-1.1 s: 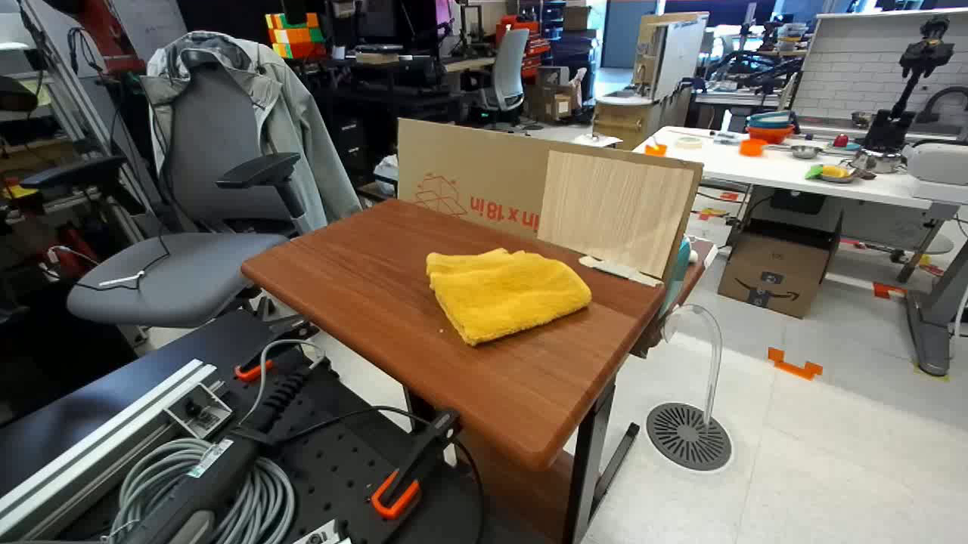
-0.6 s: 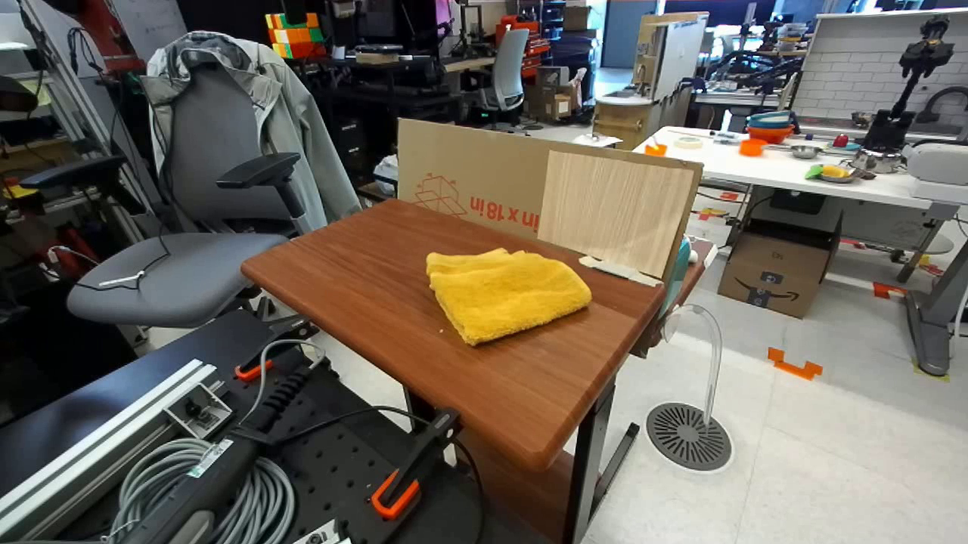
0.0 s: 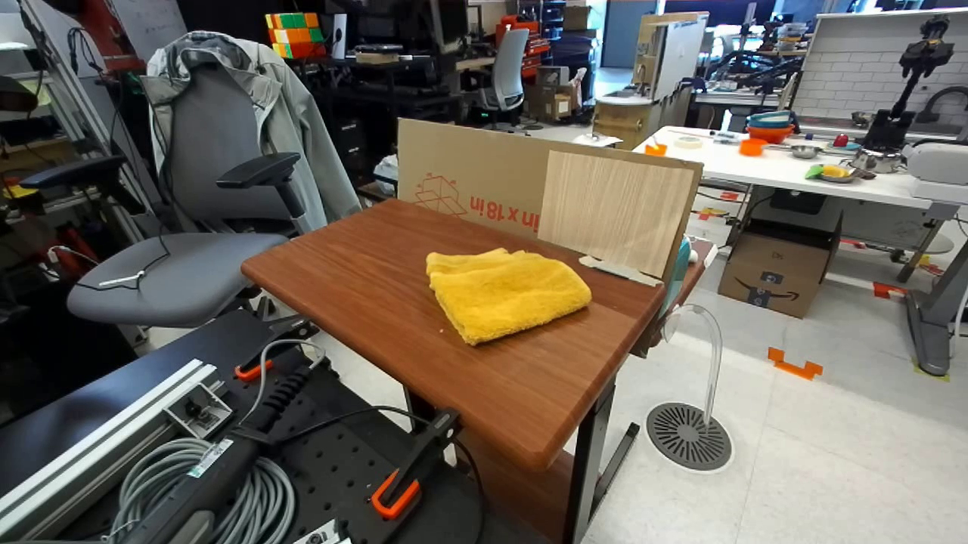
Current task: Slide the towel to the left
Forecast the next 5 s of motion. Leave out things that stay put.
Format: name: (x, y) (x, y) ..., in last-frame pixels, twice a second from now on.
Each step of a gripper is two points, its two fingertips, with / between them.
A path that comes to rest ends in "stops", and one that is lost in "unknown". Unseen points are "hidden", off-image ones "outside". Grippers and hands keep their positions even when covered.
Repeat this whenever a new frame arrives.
yellow towel: (504, 293) (504, 293) (504, 293) (504, 293) (497, 299) (463, 292) (381, 265) (384, 254) (386, 243) stops
gripper: (447, 72)/(414, 39) (556, 200)/(536, 161) (567, 228)/(550, 190) (531, 275)/(511, 238) (479, 338)/(455, 302) (462, 348)/(431, 314) (382, 310)/(346, 291) (378, 265)/(347, 248) (455, 259)/(427, 236) (507, 302)/(477, 272) (503, 260)/(474, 229)

